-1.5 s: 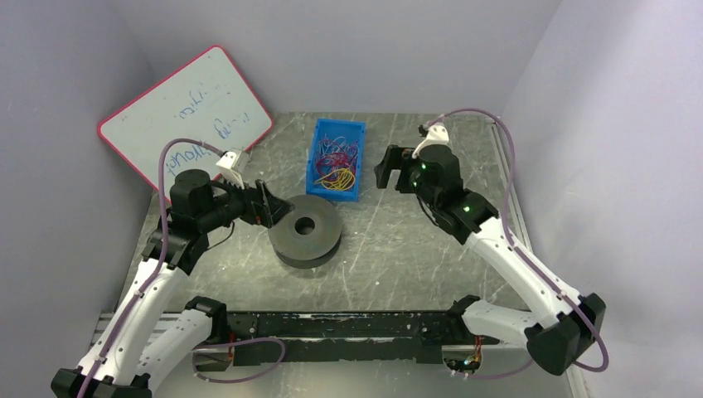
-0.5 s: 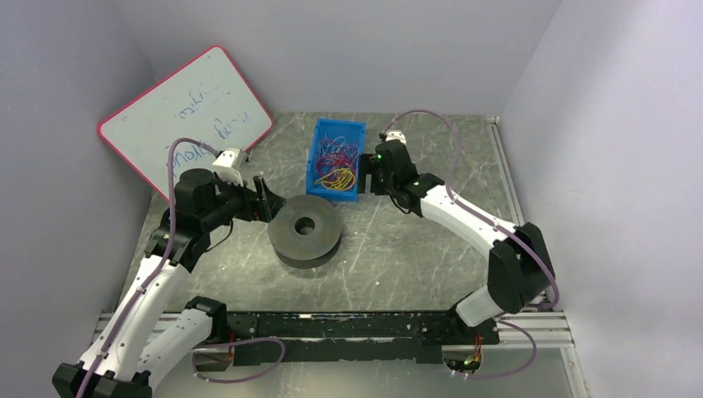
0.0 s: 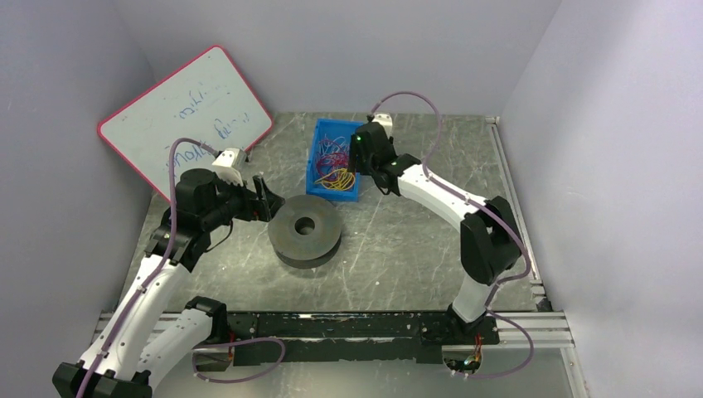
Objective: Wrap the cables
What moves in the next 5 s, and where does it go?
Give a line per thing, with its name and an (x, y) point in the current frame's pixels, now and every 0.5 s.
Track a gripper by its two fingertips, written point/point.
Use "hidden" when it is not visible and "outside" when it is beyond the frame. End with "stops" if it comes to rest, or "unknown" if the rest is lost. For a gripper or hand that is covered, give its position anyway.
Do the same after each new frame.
blue plastic bin: (335, 159) (335, 160) (336, 160) (345, 162) (365, 167) (379, 170) stops
thin red cable: (335, 159) (335, 160) (335, 160) (344, 162) (363, 166) (377, 169) stops
robot's right gripper: (352, 161)/(372, 162) (352, 161)/(363, 162) (357, 163)/(360, 163) (362, 161)/(365, 161) (385, 166)/(388, 166) (404, 174)/(407, 174) (402, 172)/(415, 173) (388, 140)/(403, 140) (372, 152)/(385, 151) (374, 160)/(387, 159) (380, 164)/(383, 164)

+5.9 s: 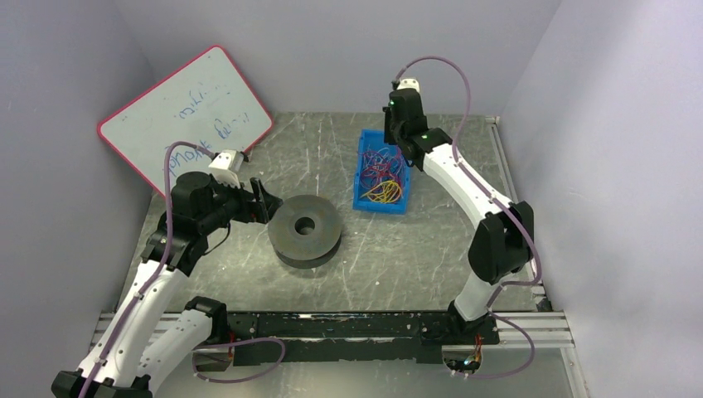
thin red cable: (384, 162) (394, 137) (404, 115) (416, 138) (420, 185) (408, 220) (395, 228) (388, 232) (382, 234) stops
robot's left gripper: (254, 196)/(280, 200) (253, 196)/(280, 201) (253, 196)/(279, 201) (256, 198)/(282, 204) (276, 204)/(295, 213) (306, 218)/(315, 230) (339, 244)/(349, 252) (351, 237)/(360, 241) (356, 239)/(363, 242) (356, 242)/(359, 244) (356, 244)/(357, 244)
robot's right gripper: (391, 129)/(391, 129) (398, 112)/(398, 112) (412, 76)/(412, 76) (420, 94)/(420, 94) (426, 149)/(426, 149) (409, 186)/(409, 186) (395, 194)/(395, 194) (383, 202)/(383, 202) stops

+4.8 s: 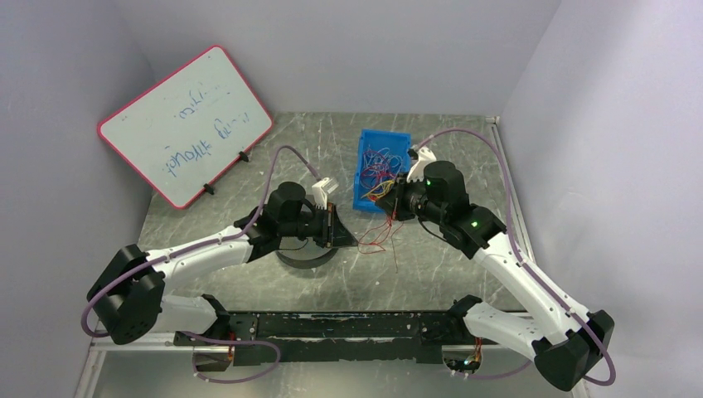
thin red cable: (380, 234) (380, 243) (380, 249) (379, 254) (373, 252) (370, 252) (373, 249) (378, 234) (385, 210) (393, 195) (401, 180)
robot's left gripper: (357, 243)/(358, 243) (355, 240)/(355, 240) (352, 234)/(353, 234) (344, 225)/(345, 225) (338, 224)/(338, 224) (336, 224)/(336, 225) (335, 224)/(336, 225) (302, 196)/(320, 213) (322, 203)/(338, 219) (352, 216)/(360, 227) (366, 232)/(372, 241)
robot's right gripper: (377, 202)/(377, 202) (389, 203)/(403, 203) (382, 206)/(400, 201) (355, 237)/(363, 220) (342, 248)/(345, 233) (348, 245)/(349, 240) (356, 234)/(356, 234) (375, 181)/(375, 181) (383, 136)/(383, 136) (398, 111)/(398, 111) (411, 100)/(411, 100)

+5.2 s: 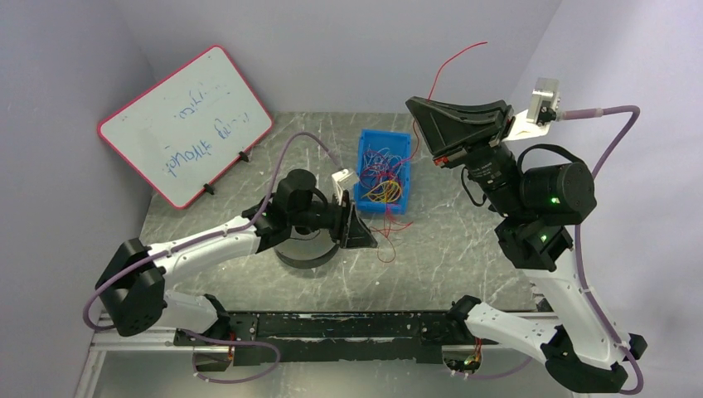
thin red cable: (404, 175) (405, 175) (406, 176) (406, 176) (408, 176) (410, 177) (413, 179) (417, 181) (424, 181) (440, 178) (449, 176)
robot's left gripper: (371, 235)/(377, 245) (374, 235)/(380, 251) (357, 219)/(366, 248) (356, 219)/(363, 252) (375, 217)/(379, 243) (385, 232)/(385, 233) (377, 241)/(377, 242) (360, 255)/(360, 256) stops
robot's right gripper: (411, 98)/(411, 98) (415, 96)/(415, 96) (417, 92)/(417, 92) (415, 95)/(415, 95) (420, 97)/(420, 97) (431, 94)/(431, 94) (441, 81)/(441, 81) (466, 68)/(466, 68) (474, 55)/(474, 55) (515, 41)/(515, 41) (537, 32)/(537, 32)

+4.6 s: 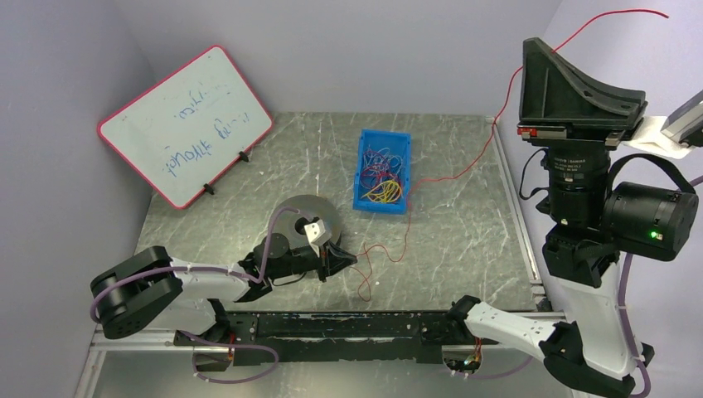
thin red cable: (445, 177) (450, 176) (446, 183) (440, 191) (435, 200) (425, 195) (409, 209) (397, 233) (394, 243) (400, 242) (407, 239)
robot's left gripper: (357, 259)/(357, 260) (357, 260)/(357, 260) (360, 272)/(360, 273) (397, 259)/(399, 265) (411, 230)/(417, 250) (363, 202)/(382, 230) (320, 192)/(347, 216) (301, 213)/(332, 229) (300, 232)/(329, 248) (301, 239)/(325, 257) (304, 239)/(318, 250)
robot's right gripper: (528, 37)/(528, 37) (540, 30)/(540, 30) outside outside outside (459, 29)/(459, 29) (401, 116)/(401, 116) (382, 192)/(382, 192) (378, 228)/(378, 228) (396, 227)/(396, 227) (403, 226)/(403, 226)

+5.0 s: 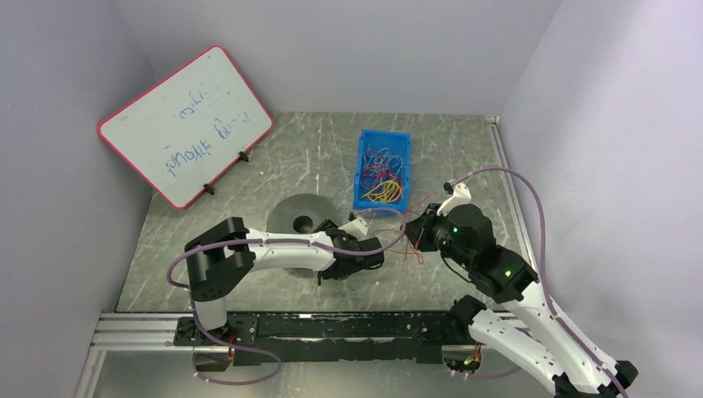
thin red cable: (408, 239) (406, 239) (398, 239) (390, 240) (383, 239) (383, 236) (382, 237) stops
dark grey spool: (304, 230) (299, 222) (306, 225) (312, 228) (320, 246) (327, 253) (331, 253) (333, 252) (335, 252) (331, 254) (327, 257)
robot's left gripper: (304, 239)/(318, 250) (299, 229)/(302, 231) (285, 224)/(286, 224) (290, 230)/(290, 230) (295, 246)/(296, 246) (304, 250)/(305, 250) (310, 243)/(310, 244) (314, 245)/(316, 248) (313, 243)/(320, 253) (313, 238)/(325, 256) (314, 239)/(326, 256)
robot's right gripper: (403, 226)/(403, 226) (404, 225)/(404, 225) (397, 222)/(397, 222) (374, 222)/(374, 222) (362, 234)/(362, 234) (371, 221)/(371, 221) (378, 224)/(378, 224) (379, 219)/(379, 219) (372, 213)/(372, 213) (363, 217)/(363, 217) (356, 221)/(356, 221)

